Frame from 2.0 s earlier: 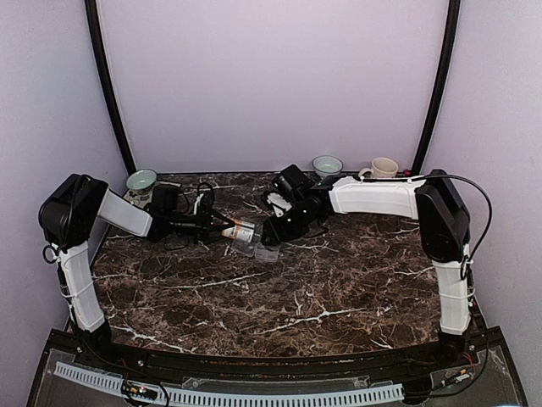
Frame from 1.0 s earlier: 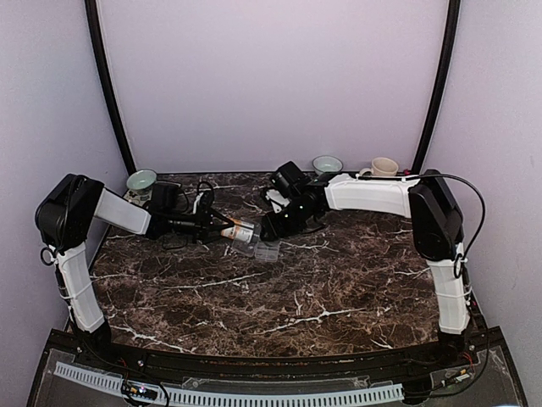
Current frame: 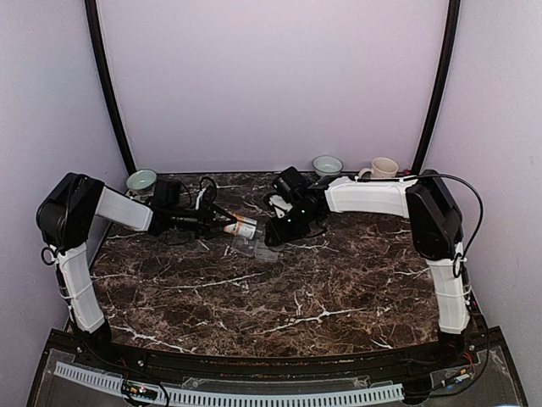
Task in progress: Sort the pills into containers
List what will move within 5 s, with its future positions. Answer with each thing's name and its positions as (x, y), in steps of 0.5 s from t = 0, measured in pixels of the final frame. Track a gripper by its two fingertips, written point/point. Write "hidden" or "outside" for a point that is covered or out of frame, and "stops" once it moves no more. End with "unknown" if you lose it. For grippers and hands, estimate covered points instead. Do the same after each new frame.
pill bottle with orange and white label: (244, 227) (244, 230) (246, 231) (247, 226) (245, 217) (243, 214) (241, 215) (242, 220) (242, 227) (245, 231) (248, 237)
gray bottle cap: (272, 241) (272, 238) (272, 235) (273, 234) (275, 230) (279, 218) (279, 220) (278, 221) stops
robot's left gripper: (230, 229)/(234, 220) (230, 233)/(234, 224) (234, 234)/(239, 226) (234, 228)/(237, 219) (233, 221)/(233, 210) (233, 220)/(232, 208) (232, 222)/(230, 210) (231, 225)/(230, 213) (231, 233)/(232, 221) (233, 235)/(236, 225) (235, 238)/(240, 229)
robot's right gripper: (268, 243)/(281, 239) (268, 242)/(282, 238) (268, 239)/(281, 235) (267, 237)/(280, 234) (272, 231)/(286, 228) (274, 215)/(288, 212) (274, 221)/(288, 218) (273, 221)/(286, 218) (271, 225)/(284, 223) stops

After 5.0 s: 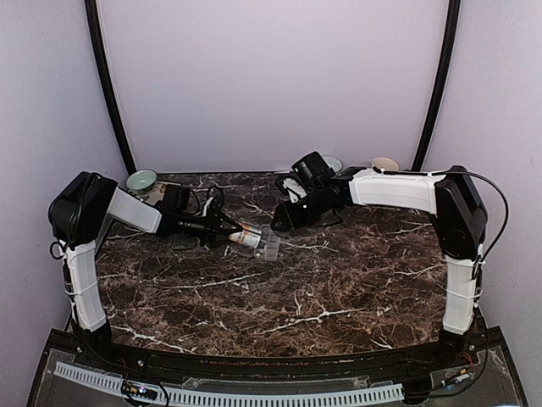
pill bottle with orange and white label: (248, 237) (248, 232) (248, 222) (246, 205) (247, 190) (249, 175) (252, 168) (253, 167) stops
gray bottle cap: (278, 226) (278, 226) (278, 223) (279, 211) (279, 193) (279, 175) (284, 164) (284, 166) (282, 166) stops
robot's left gripper: (235, 238)/(240, 229) (236, 234)/(241, 225) (235, 227)/(237, 217) (236, 211)/(235, 199) (236, 204)/(231, 189) (241, 187)/(235, 172) (245, 179)/(237, 163) (247, 179)/(240, 162) (249, 177)/(242, 161) stops
robot's right gripper: (273, 227)/(286, 224) (274, 226)/(287, 224) (274, 226)/(287, 224) (274, 208)/(287, 207) (275, 195)/(288, 194) (274, 172)/(285, 172) (281, 157)/(291, 158) (279, 159)/(289, 159) (278, 164)/(287, 164) (275, 160)/(284, 160) (273, 162)/(282, 162)

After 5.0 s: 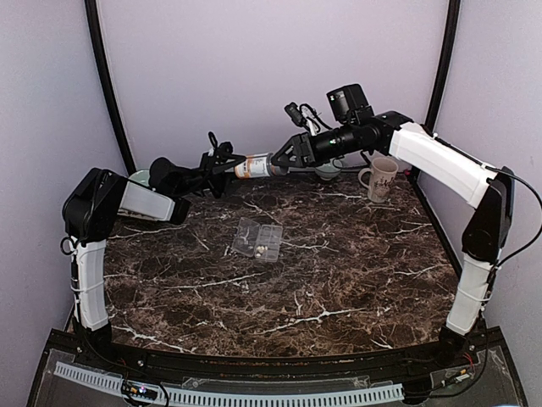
pill bottle with orange and white label: (256, 166) (256, 168) (256, 171) (256, 173) (256, 171) (256, 162) (256, 155) (256, 153) (258, 157) (267, 165) (272, 172)
gray bottle cap: (279, 166) (279, 169) (278, 173) (278, 176) (278, 174) (278, 165) (278, 158) (278, 156) (281, 159) (289, 167) (295, 174)
robot's left gripper: (252, 177)/(244, 160) (253, 179)/(246, 162) (254, 180)/(247, 164) (253, 183)/(247, 169) (250, 173)/(245, 162) (249, 163)/(244, 155) (248, 160)/(245, 155) (247, 155)/(246, 154) (250, 161)/(248, 157) (260, 170)/(256, 163) (265, 177)/(260, 170)
robot's right gripper: (273, 162)/(282, 162) (273, 165)/(283, 165) (273, 169)/(282, 169) (272, 173)/(280, 179) (275, 163)/(277, 177) (275, 151)/(275, 169) (276, 149)/(275, 167) (277, 144)/(275, 164) (276, 148)/(275, 169) (270, 152)/(273, 173) (270, 155)/(275, 176)

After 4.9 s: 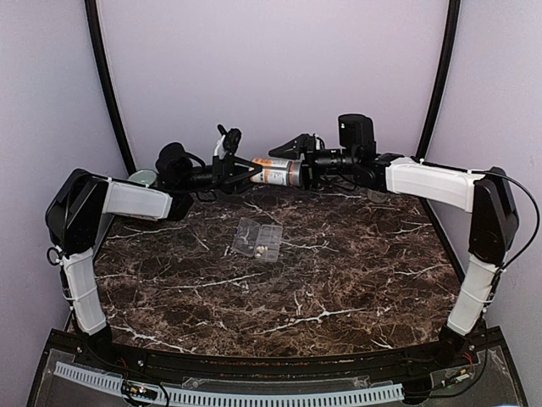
robot's right gripper: (269, 155)/(274, 176) (272, 158)/(279, 178) (276, 159)/(283, 178) (279, 153)/(289, 174) (286, 157)/(298, 174) (298, 150)/(311, 160) (308, 163)/(321, 163) (299, 180)/(311, 174) (293, 182)/(305, 176) (288, 182)/(300, 176) (288, 178)/(297, 173)

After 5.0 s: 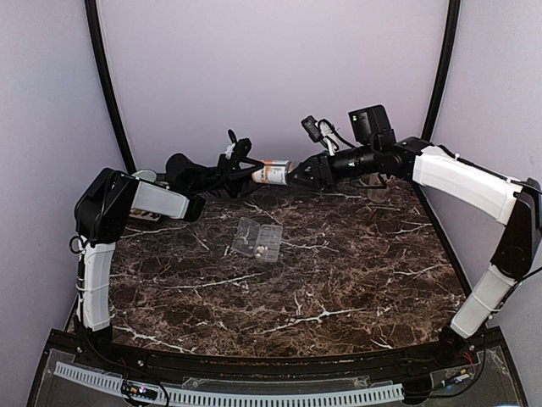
pill bottle with orange and white label: (274, 172) (274, 171) (272, 169) (270, 162) (271, 158) (272, 158) (272, 158) (284, 167) stops
gray bottle cap: (296, 174) (294, 174) (292, 173) (290, 166) (291, 161) (292, 161) (293, 161) (306, 172) (305, 175) stops
robot's left gripper: (269, 181)/(263, 167) (269, 179)/(263, 166) (269, 176)/(263, 164) (266, 168)/(260, 157) (266, 163)/(261, 154) (265, 163)/(262, 155) (265, 163)/(262, 155) (278, 171)/(272, 162) (274, 172)/(269, 163) (273, 173)/(268, 163) (275, 178)/(270, 167)
robot's right gripper: (288, 178)/(297, 173) (286, 177)/(295, 173) (282, 175)/(292, 177) (282, 162)/(290, 170) (286, 154)/(290, 168) (289, 153)/(289, 171) (289, 152)/(289, 171) (289, 153)/(291, 174) (300, 146)/(304, 167) (314, 142)/(326, 154) (319, 150)/(335, 148)

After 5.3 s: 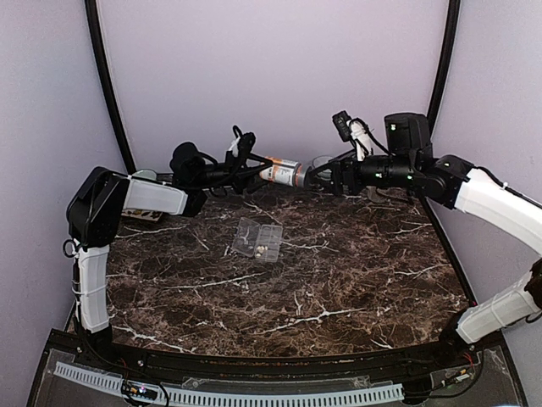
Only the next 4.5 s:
pill bottle with orange and white label: (282, 171) (281, 171) (280, 171) (280, 171) (279, 171) (278, 170) (276, 165) (276, 160) (281, 160) (289, 163)
gray bottle cap: (303, 176) (303, 175) (302, 176) (302, 176) (301, 176) (299, 175) (296, 170) (295, 165) (301, 166) (310, 169)
robot's left gripper: (275, 176)/(270, 164) (275, 175)/(270, 162) (275, 177)/(269, 164) (275, 177)/(269, 164) (275, 177)/(269, 164) (274, 178)/(268, 165) (274, 171)/(266, 159) (271, 165)/(264, 154) (270, 158)/(265, 150) (271, 156)/(266, 149)
robot's right gripper: (310, 175)/(328, 165) (305, 189)/(323, 174) (300, 188)/(317, 172) (295, 189)/(311, 173) (293, 184)/(306, 171) (291, 184)/(302, 174) (291, 172)/(301, 169) (289, 159)/(295, 169) (292, 151)/(292, 169) (293, 147)/(290, 169)

